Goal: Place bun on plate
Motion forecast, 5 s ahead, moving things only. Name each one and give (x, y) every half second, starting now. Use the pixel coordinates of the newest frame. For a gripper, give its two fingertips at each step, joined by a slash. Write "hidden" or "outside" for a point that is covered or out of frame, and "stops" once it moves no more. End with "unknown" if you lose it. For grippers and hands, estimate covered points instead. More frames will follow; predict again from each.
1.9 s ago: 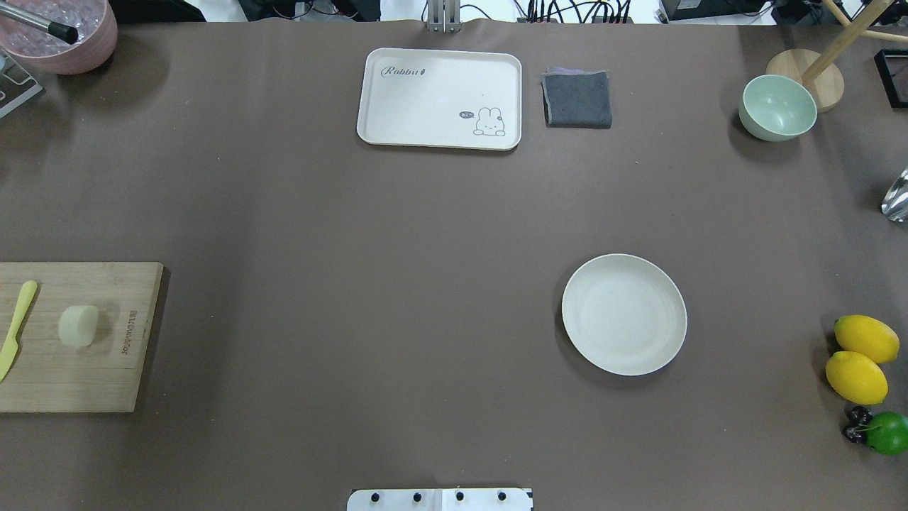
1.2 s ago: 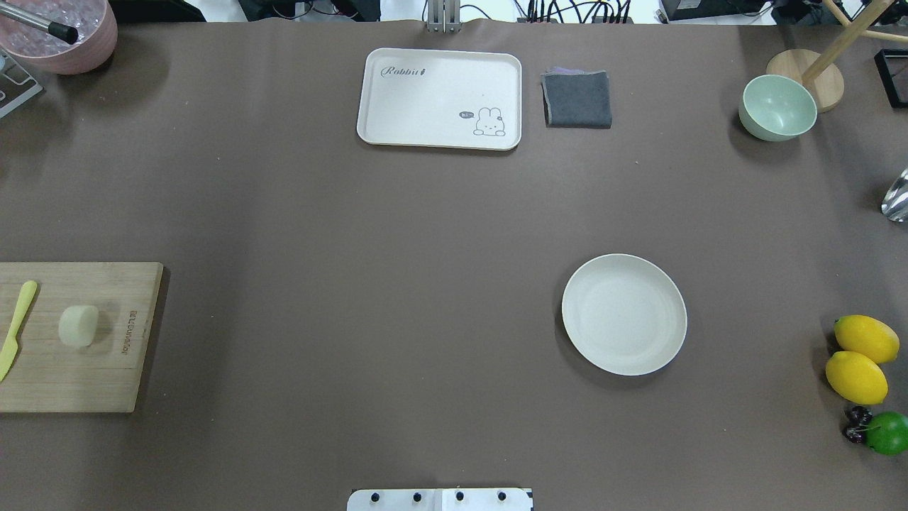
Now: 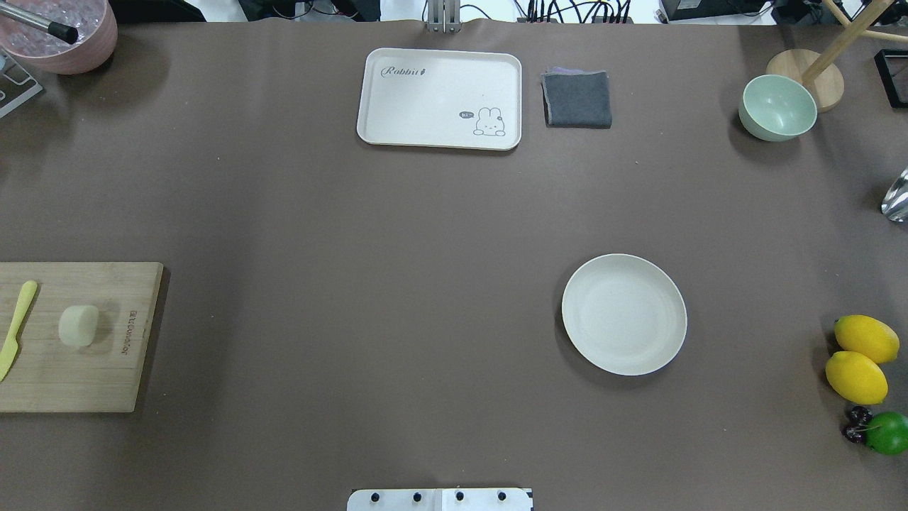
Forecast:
round white plate: (624, 314) (624, 314) (624, 314) (624, 314) (624, 314) (624, 314) (624, 314) (616, 310) (579, 293) (535, 280) (483, 297)
robot's right gripper: outside outside outside outside (844, 252)/(889, 244) (718, 261)/(762, 261) (659, 285)/(695, 286) (664, 295)/(673, 295) (662, 294)/(664, 294) (581, 278)/(583, 279) (489, 308)/(491, 308)

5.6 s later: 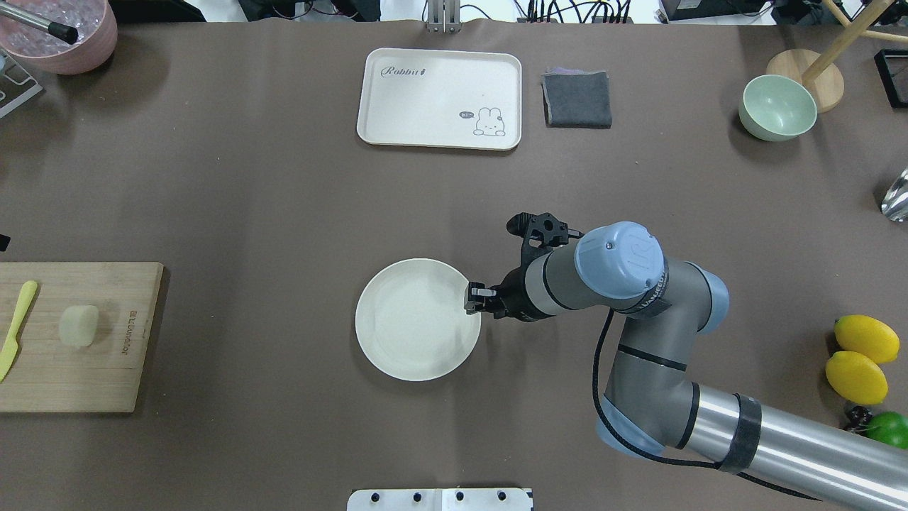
pale steamed bun: (79, 325) (79, 325) (79, 325) (81, 324) (85, 321) (203, 295) (360, 291) (405, 300) (423, 310) (421, 318) (420, 321)
robot's left gripper: outside/(6, 246) (8, 275)/(56, 275) (39, 311)/(88, 312) (63, 323)/(107, 327) (90, 322)/(105, 323) (205, 294)/(211, 293) (363, 287)/(368, 286) (412, 298)/(420, 298) (411, 310)/(426, 310) (411, 317)/(431, 317) (404, 313)/(441, 313)
robot's right gripper: (470, 307)/(493, 311) (475, 282)/(525, 292) (484, 277)/(534, 288) (488, 277)/(538, 288) (493, 275)/(543, 286) (592, 222)/(640, 232) (723, 220)/(770, 222) (766, 230)/(813, 228) (771, 233)/(818, 231) (777, 238)/(824, 236) (779, 240)/(827, 239)

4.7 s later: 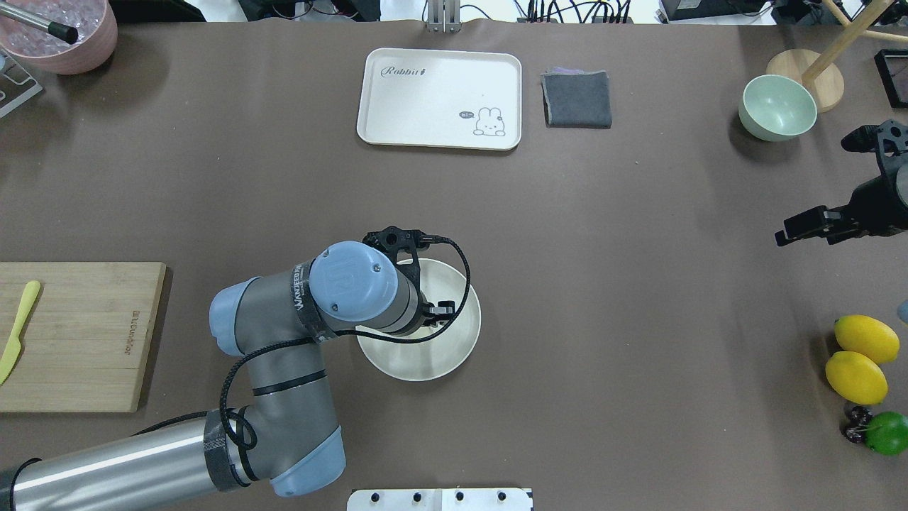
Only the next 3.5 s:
robot's left gripper: (410, 317)/(433, 317) (397, 302)/(441, 301) (289, 232)/(343, 236) (72, 195)/(124, 207) outside outside outside outside
robot's right gripper: (778, 240)/(826, 238) (781, 239)/(828, 237) (808, 229)/(855, 226) (878, 233)/outside outside outside stops

